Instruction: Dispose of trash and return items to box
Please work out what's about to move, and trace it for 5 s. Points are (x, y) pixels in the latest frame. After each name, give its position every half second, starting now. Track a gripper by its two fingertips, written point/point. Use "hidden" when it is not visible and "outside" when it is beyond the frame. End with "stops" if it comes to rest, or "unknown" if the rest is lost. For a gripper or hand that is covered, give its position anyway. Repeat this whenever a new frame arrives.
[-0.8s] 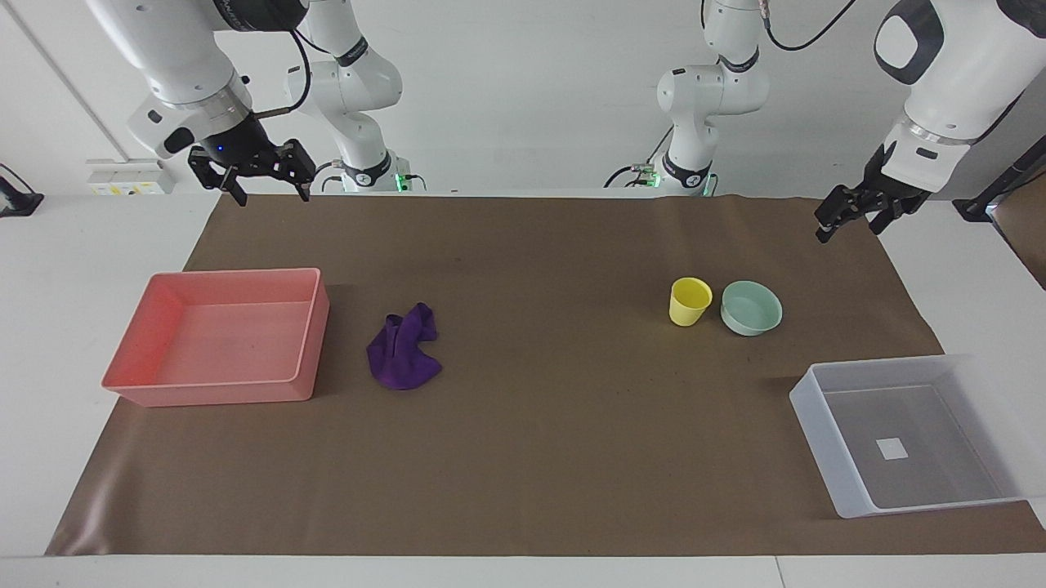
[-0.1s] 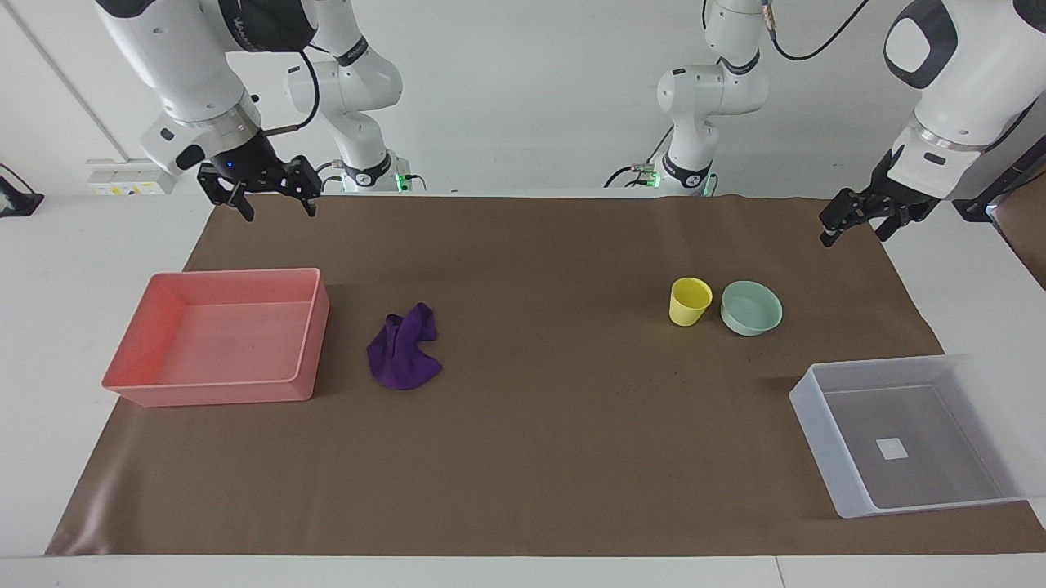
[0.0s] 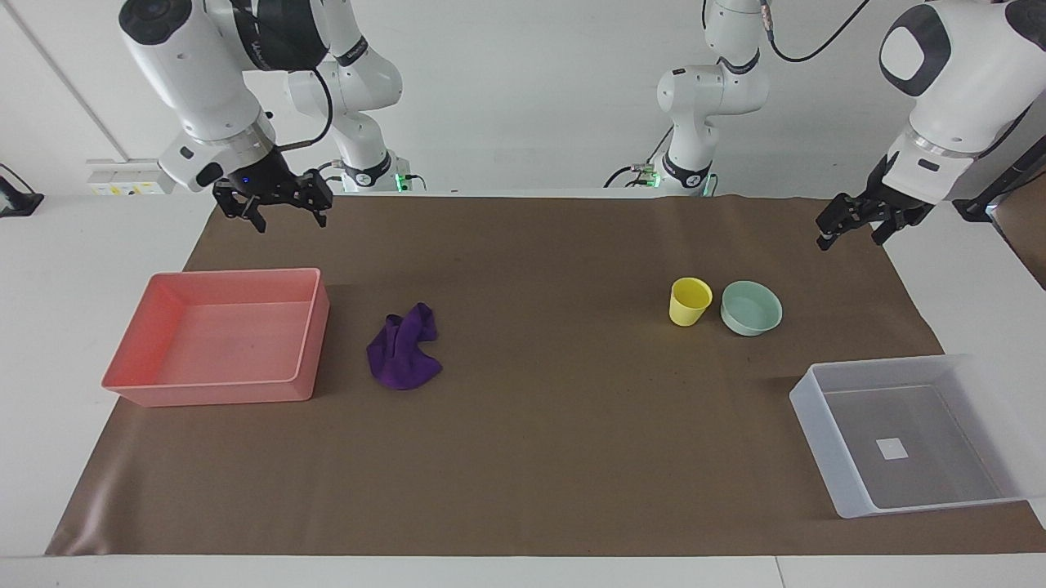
purple cloth: (404, 348) (404, 348) (404, 348) (404, 348) (405, 347) (392, 316) (308, 286) (258, 305) (251, 328) (260, 340) (260, 340)
pale green bowl: (752, 307) (752, 307) (752, 307) (745, 304) (785, 285) (878, 344) (911, 420) (904, 447) (899, 454) stops
robot's left gripper: (827, 246)/(877, 241) (778, 286)/(819, 280) (756, 298)/(790, 291) (765, 299)/(767, 299) (794, 277)/(796, 276) (906, 317)/(907, 316) (936, 416)/(936, 415) (917, 435)/(923, 431) (914, 412)/(953, 394) (791, 286)/(837, 275) (693, 292)/(734, 282)
robot's right gripper: (265, 228)/(321, 223) (329, 291)/(379, 282) (357, 329)/(402, 319) (375, 357)/(417, 349) (395, 357)/(404, 356) (385, 324)/(390, 323) (294, 284)/(299, 283) (221, 307)/(227, 306) (238, 336)/(243, 335) (228, 342)/(260, 337) (226, 325)/(278, 315)

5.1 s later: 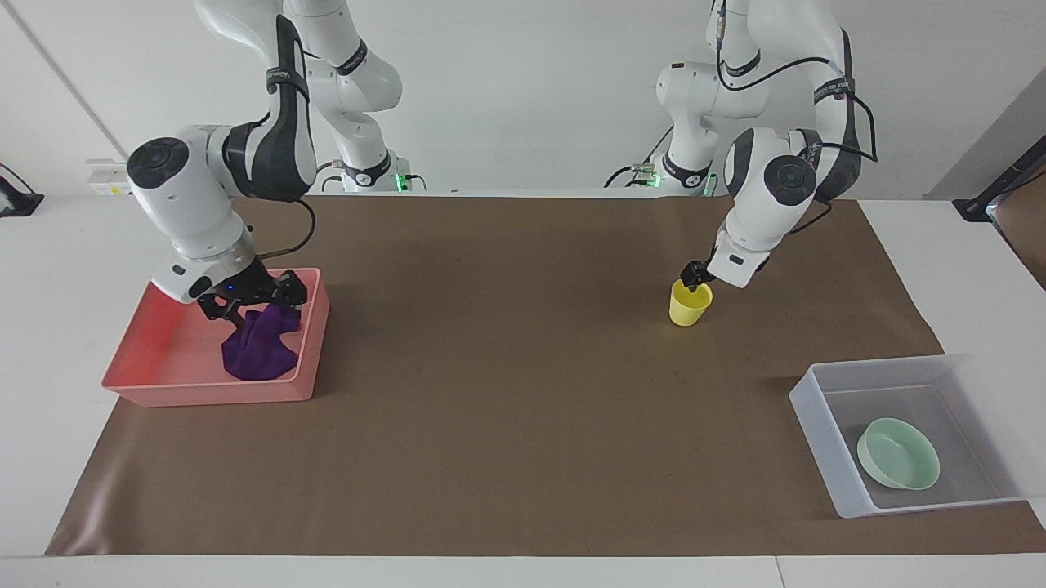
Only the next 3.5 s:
yellow cup: (690, 301) (690, 301) (721, 312) (868, 348) (914, 409) (899, 436) stops
robot's left gripper: (692, 290)/(733, 281) (699, 301)/(714, 297) (732, 305)/(733, 304) (894, 337)/(895, 336) (929, 405)/(930, 404) (919, 425)/(922, 423) (915, 422)/(944, 401) (834, 289)/(878, 279)
robot's right gripper: (243, 325)/(295, 316) (281, 301)/(335, 296) (259, 231)/(316, 225) (255, 210)/(313, 203) stops

